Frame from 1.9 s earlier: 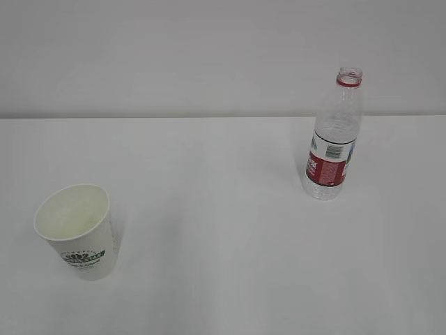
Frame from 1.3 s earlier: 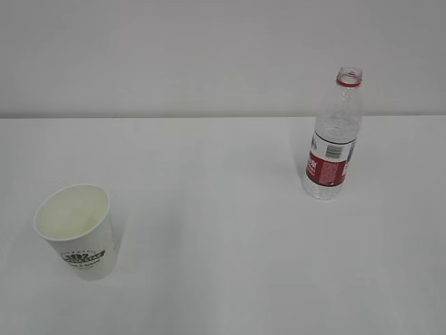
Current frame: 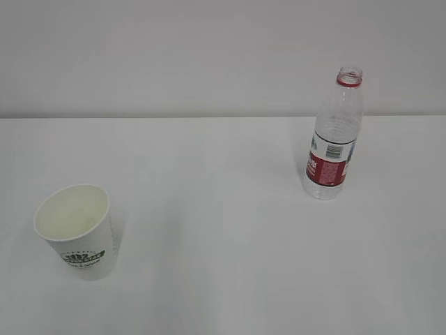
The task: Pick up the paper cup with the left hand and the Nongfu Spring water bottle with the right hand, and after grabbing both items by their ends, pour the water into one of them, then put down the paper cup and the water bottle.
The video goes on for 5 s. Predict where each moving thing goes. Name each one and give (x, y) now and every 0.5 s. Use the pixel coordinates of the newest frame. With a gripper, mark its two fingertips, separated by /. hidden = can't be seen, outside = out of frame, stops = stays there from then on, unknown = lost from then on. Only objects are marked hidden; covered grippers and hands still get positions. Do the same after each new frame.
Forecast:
robot's right gripper: outside outside outside outside outside outside outside outside outside (418, 6)/outside (407, 60)/outside

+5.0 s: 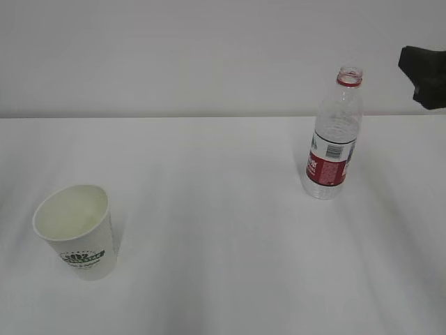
robot's right gripper: (407, 60)/outside (394, 103)/(434, 97) (370, 120)/(407, 114) (361, 138)/(395, 131) (350, 160)/(382, 154) (346, 180)/(378, 173) (348, 180)/(382, 173) (339, 185)/(377, 177) (329, 181)/(366, 174) (326, 169)/(362, 161) (316, 165)/(350, 156)

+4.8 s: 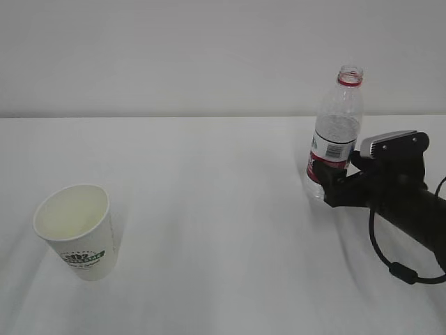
clear water bottle with red label: (334, 137) (334, 137) (334, 137) (334, 137) (337, 136) (338, 135) (340, 134) (346, 115) (356, 95) (364, 79) (356, 85)
robot's left gripper: outside outside outside outside outside outside outside outside outside outside/(5, 208) outside/(21, 219)
robot's right gripper: (318, 168)/(352, 160) (314, 156)/(348, 147) (313, 150)/(346, 141) (311, 149)/(344, 140) (315, 148)/(340, 141) (316, 147)/(339, 141) (317, 146)/(340, 140) (322, 129)/(346, 122) (329, 113)/(354, 105) (336, 98)/(363, 88) (328, 104)/(354, 92)

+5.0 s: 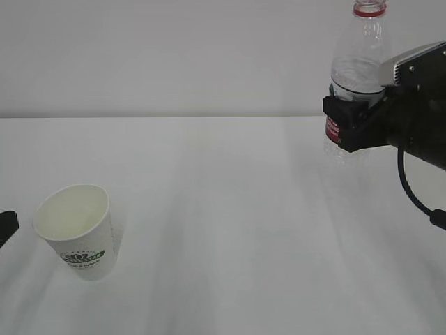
white paper cup with green logo: (77, 230) (77, 230) (77, 230) (77, 230) (79, 229) (86, 228) stops
robot's left gripper: outside/(18, 217) (5, 213)/(29, 228) outside/(8, 211) outside/(12, 200) (13, 210)/(37, 217) (31, 217)/(53, 227) (51, 230)/(70, 244) (44, 224)/(76, 248) (49, 228)/(80, 254) (45, 239)/(78, 260) (51, 258)/(83, 278)

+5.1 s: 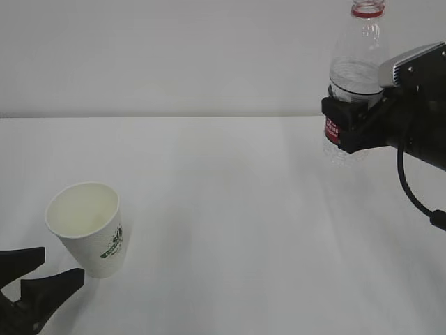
white paper cup with green logo: (88, 228) (88, 228) (88, 228) (88, 228) (88, 228) (88, 228) (92, 225) (93, 225) (98, 221) (108, 214) (115, 210)
robot's left gripper: (52, 257)/(83, 276) (51, 252)/(85, 273) (51, 250)/(85, 275) (54, 239)/(88, 263) (67, 255)/(97, 280) (74, 250)/(103, 274) (80, 246)/(108, 270) (85, 238)/(112, 261) (92, 225)/(119, 248) (106, 227)/(129, 251) (113, 215)/(136, 240)

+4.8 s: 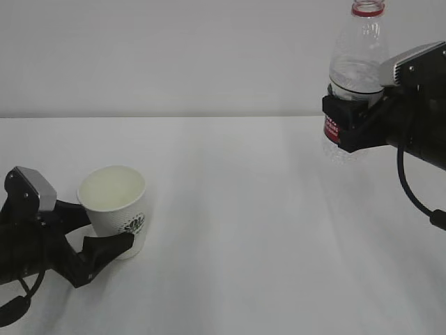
white paper cup with green logo: (115, 210) (115, 211) (115, 211) (118, 211) (125, 212) (124, 209) (124, 205) (133, 214) (157, 227) (179, 230) (202, 240)
clear water bottle with red label: (355, 84) (355, 84) (355, 84) (355, 83) (355, 82) (355, 81) (355, 81) (355, 81) (355, 81) (359, 78) (372, 73)
robot's left gripper: (112, 215)/(135, 240) (115, 225)/(137, 250) (118, 216)/(141, 242) (126, 216)/(149, 243) (136, 210)/(161, 236) (138, 211)/(159, 233) (140, 209)/(161, 230) (150, 214)/(168, 237) (177, 235)/(192, 265) (205, 226)/(220, 256) (229, 243)/(243, 279)
robot's right gripper: (328, 103)/(353, 92) (328, 103)/(353, 92) (328, 103)/(353, 92) (328, 103)/(353, 92) (327, 101)/(352, 89) (327, 100)/(352, 88) (327, 100)/(352, 88) (327, 100)/(352, 88) (327, 100)/(352, 88) (328, 102)/(353, 90) (340, 102)/(366, 91)

